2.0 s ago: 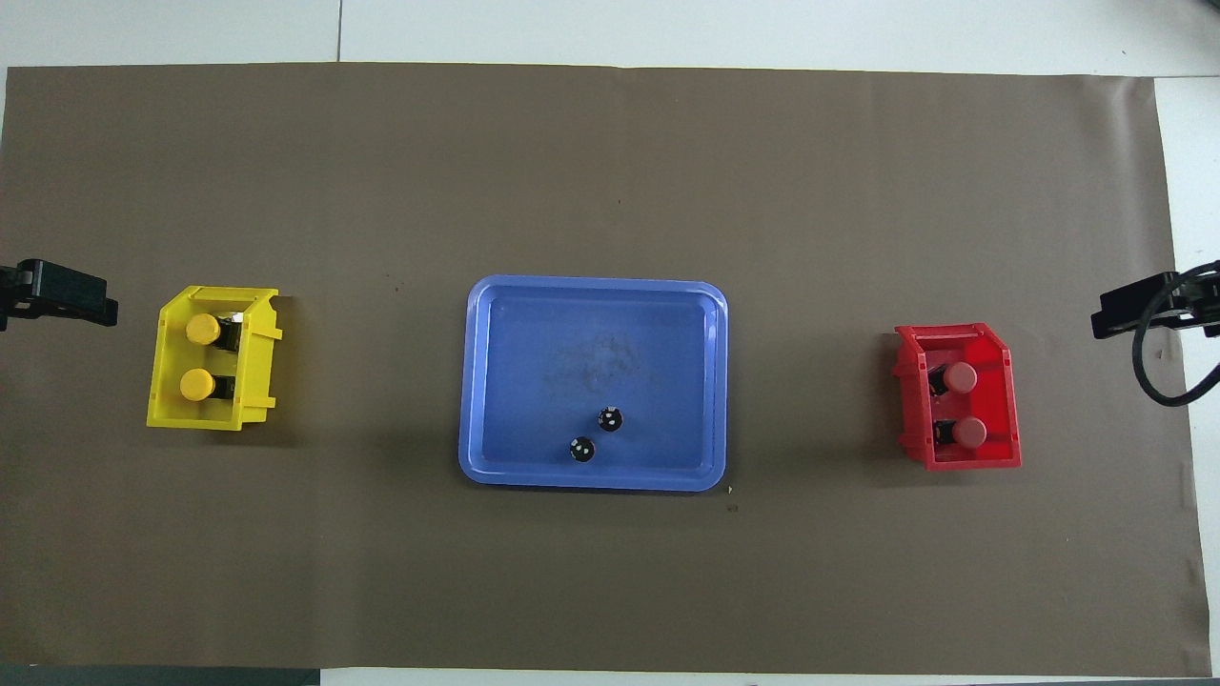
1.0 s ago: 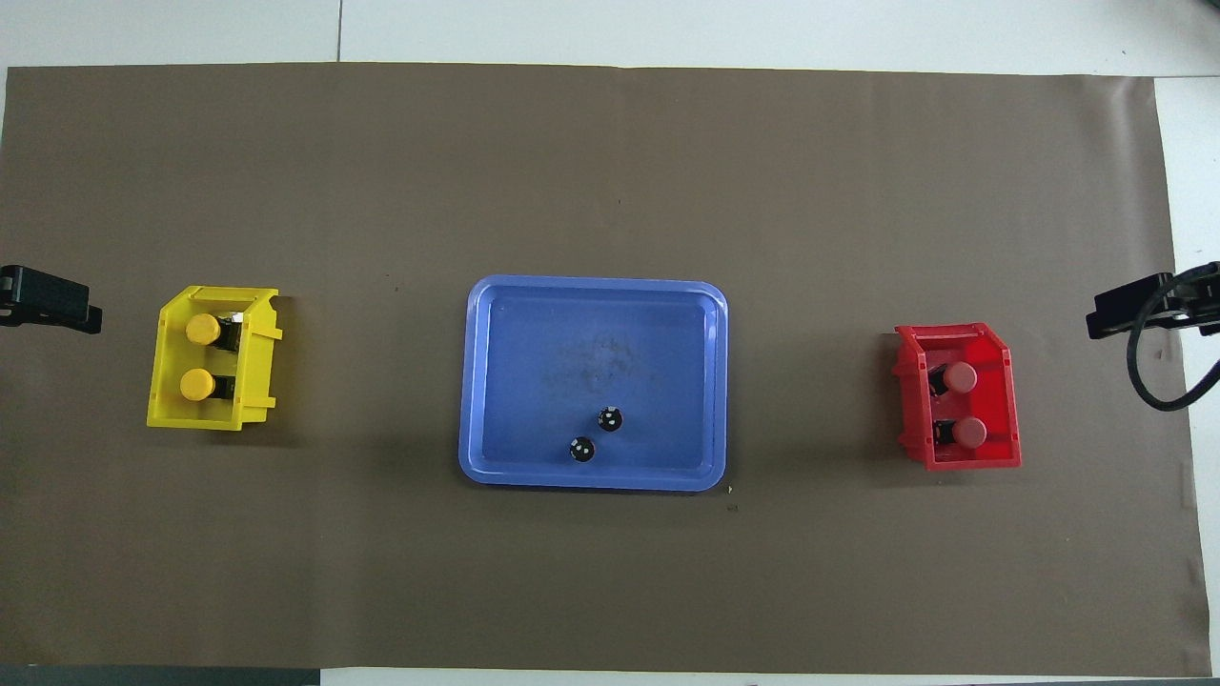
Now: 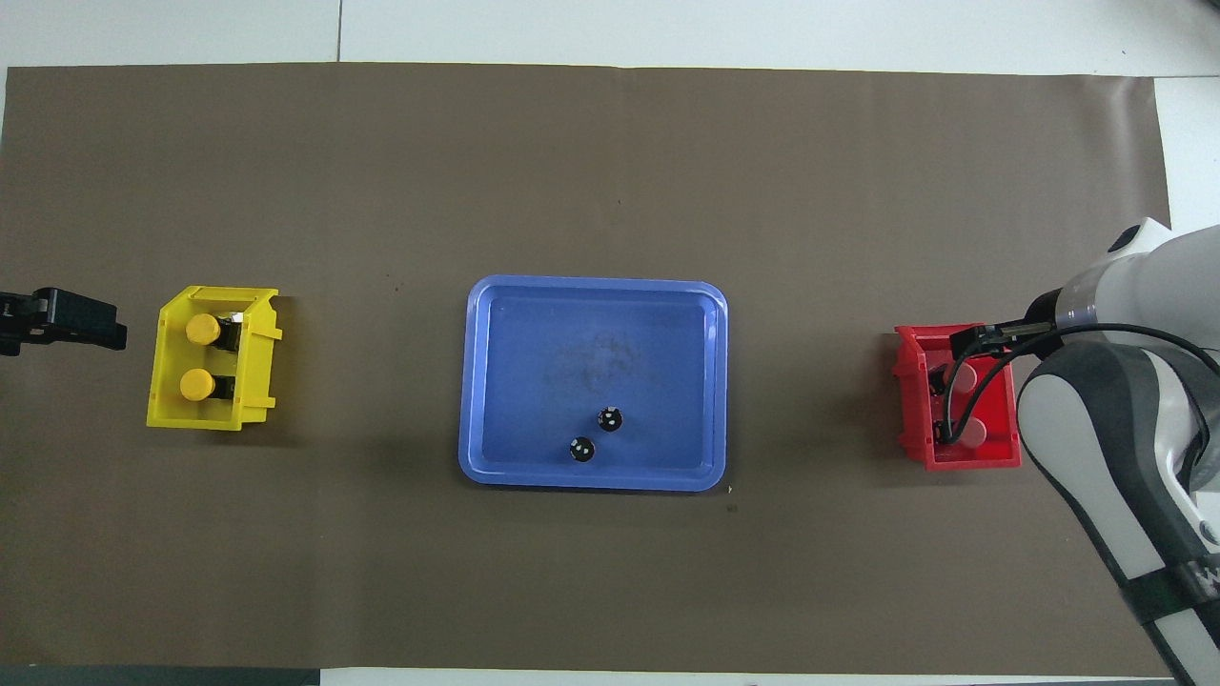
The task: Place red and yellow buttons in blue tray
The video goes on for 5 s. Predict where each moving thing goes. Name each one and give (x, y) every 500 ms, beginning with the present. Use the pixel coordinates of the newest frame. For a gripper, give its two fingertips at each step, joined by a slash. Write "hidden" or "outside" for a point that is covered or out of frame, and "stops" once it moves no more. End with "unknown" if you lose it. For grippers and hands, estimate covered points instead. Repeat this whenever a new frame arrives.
yellow button: (204, 385) (204, 385) (204, 385) (204, 385) (204, 385) (204, 385) (204, 385) (204, 385) (191, 383) (205, 370) (324, 363)
red button: (955, 377) (955, 377) (955, 377) (955, 377) (955, 377) (955, 377) (954, 362) (921, 297) hidden hidden (627, 347)
robot's left gripper: (113, 336)/(13, 343) (129, 341)/(38, 338) (161, 360)/(86, 359) (179, 369)/(118, 369) (205, 369)/(148, 371) (218, 381)/(162, 383) (217, 378)/(169, 380) (219, 380)/(173, 382) (205, 375)/(173, 377) (142, 354)/(101, 358) (319, 349)/(280, 355)
robot's right gripper: (1018, 343)/(958, 348) (1001, 343)/(949, 346) (987, 349)/(939, 351) (980, 362)/(934, 365) (977, 367)/(934, 369) (969, 373)/(938, 374) (993, 356)/(960, 358) (881, 283)/(843, 284) (659, 334)/(626, 335) (645, 343)/(614, 343) (665, 338)/(604, 336)

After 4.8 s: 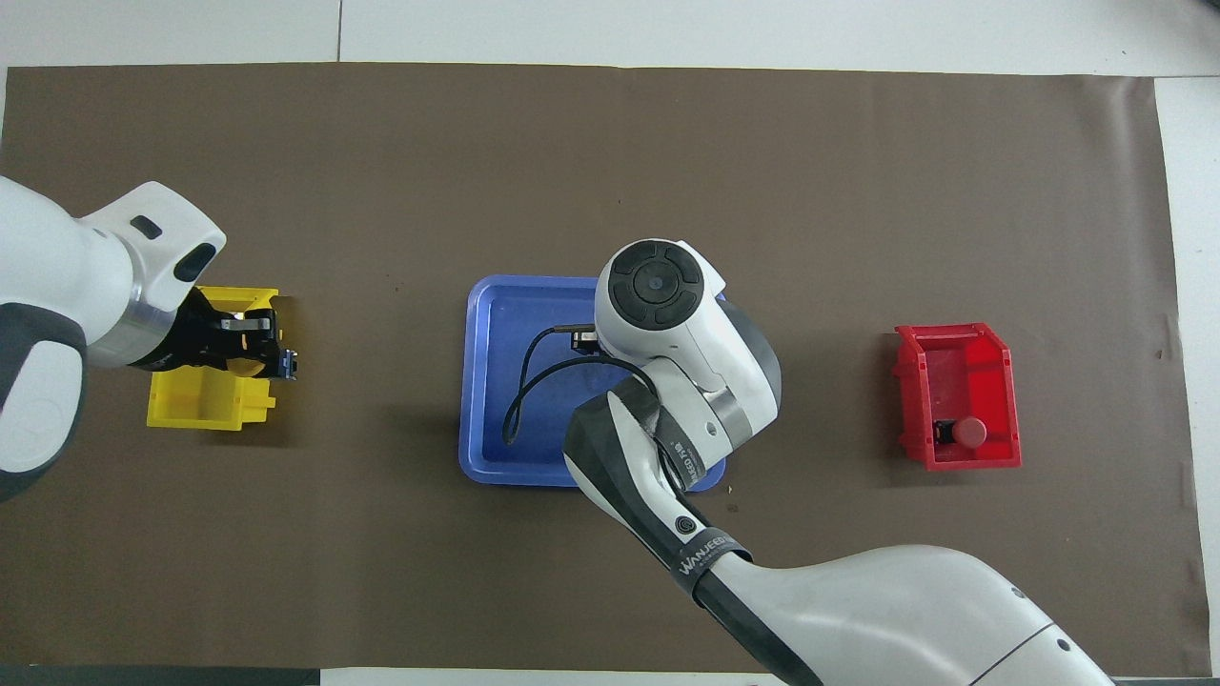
yellow button: (261, 364) (387, 362) (491, 348) (557, 344) stops
red button: (963, 433) (963, 433) (963, 433) (963, 433) (963, 433) (963, 433) (963, 433) (963, 433) (963, 433) (964, 403) (896, 354)
robot's left gripper: (252, 352)/(212, 357) (406, 350)/(369, 357) (537, 350)/(504, 355) (575, 336)/(544, 341) (579, 335)/(549, 340) (581, 334)/(547, 339) (576, 330)/(514, 340) (343, 317)/(259, 320) (210, 300)/(133, 302) (197, 309)/(134, 312) (211, 320)/(163, 323)
robot's right gripper: (652, 347)/(610, 346) (729, 289)/(652, 283) (946, 314)/(866, 313) (1003, 372)/(938, 370) (996, 395)/(942, 397) (983, 410)/(937, 414) (987, 418)/(942, 424) (989, 424)/(946, 430) (981, 430)/(945, 435) (987, 420)/(956, 425) (919, 344)/(883, 347)

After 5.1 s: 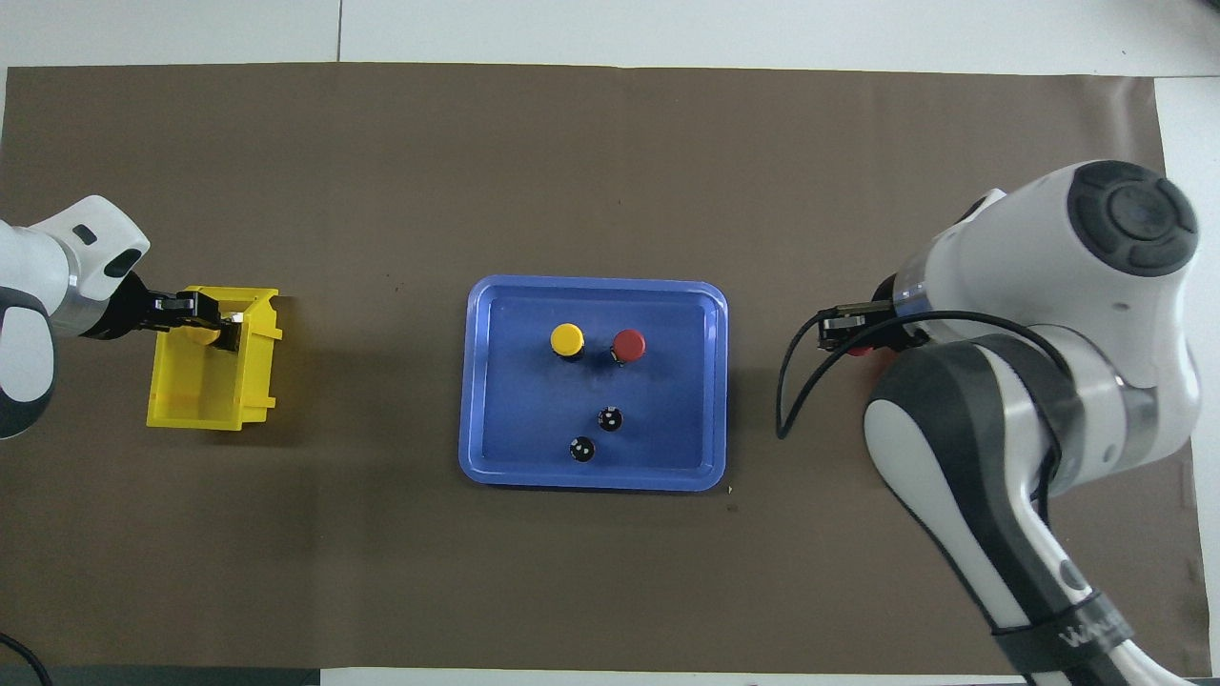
yellow button: (212, 332) (212, 332) (212, 332) (210, 330) (195, 315) (395, 338) (495, 341) (503, 336) stops
red button: (858, 341) hidden hidden hidden hidden (684, 347) stops
robot's left gripper: (211, 317)/(163, 320) (215, 314)/(169, 317) (219, 319)/(174, 322) (214, 319)/(183, 322) (198, 298)/(160, 302) (461, 334)/(425, 341) (504, 320)/(472, 325) (513, 319)/(483, 325) (527, 316)/(468, 327) (305, 368)/(208, 362) (132, 337)/(30, 334)
robot's right gripper: (868, 338)/(833, 340) (748, 330)/(714, 331) (710, 342)/(679, 344) (702, 349)/(672, 351) (720, 340)/(656, 344) (892, 279)/(807, 271) (1121, 303)/(1017, 293) (1218, 327)/(1108, 317) (1190, 328)/(1082, 324) stops

